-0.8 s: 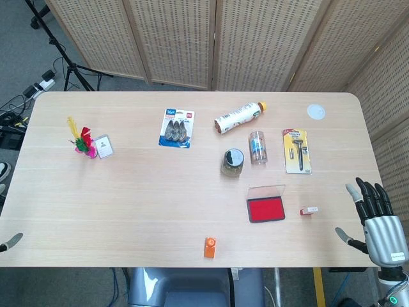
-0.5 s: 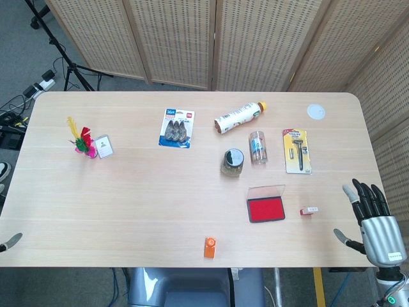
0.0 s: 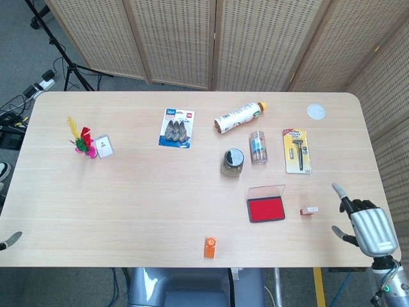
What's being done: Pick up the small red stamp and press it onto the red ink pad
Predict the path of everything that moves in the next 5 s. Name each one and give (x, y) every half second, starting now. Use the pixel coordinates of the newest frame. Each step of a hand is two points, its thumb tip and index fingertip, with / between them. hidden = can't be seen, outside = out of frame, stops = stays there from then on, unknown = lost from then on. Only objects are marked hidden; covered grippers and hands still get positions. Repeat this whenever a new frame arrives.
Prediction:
small red and white stamp: (309, 211) (309, 211) (309, 211) (309, 211) (309, 211) (309, 211) (306, 210) (286, 212) (267, 210) (264, 207) (268, 207)
left robot hand: (21, 233)/(4, 184) (23, 232)/(6, 183) (23, 231)/(6, 183) (24, 231)/(7, 183) (24, 232)/(8, 184) (24, 232)/(7, 184) (23, 232)/(7, 184) (23, 232)/(6, 184) (23, 231)/(6, 183) (25, 231)/(9, 182) (27, 231)/(12, 182)
right robot hand: (333, 227)/(333, 184) (321, 224)/(314, 197) (316, 217)/(309, 199) (315, 215)/(309, 200) (314, 214)/(310, 203) (314, 213)/(312, 206) (313, 213)/(311, 206) (292, 213)/(289, 207) (274, 210)/(270, 204) (270, 207)/(265, 201) (273, 209)/(269, 202)

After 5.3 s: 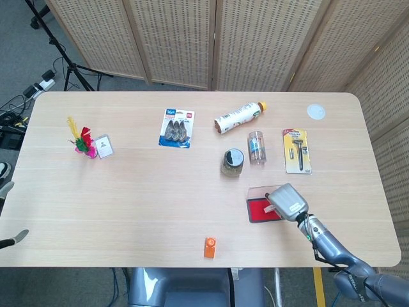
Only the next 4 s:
small red and white stamp: (270, 209) (270, 210) (270, 210) (272, 208) (287, 200) (305, 198) (305, 203) stops
right robot hand: (275, 210)/(271, 203) (275, 211)/(272, 205) (275, 212)/(270, 206) (277, 210)/(273, 204) (293, 202)/(289, 196) (311, 200)/(308, 193) (311, 205)/(308, 198) stops

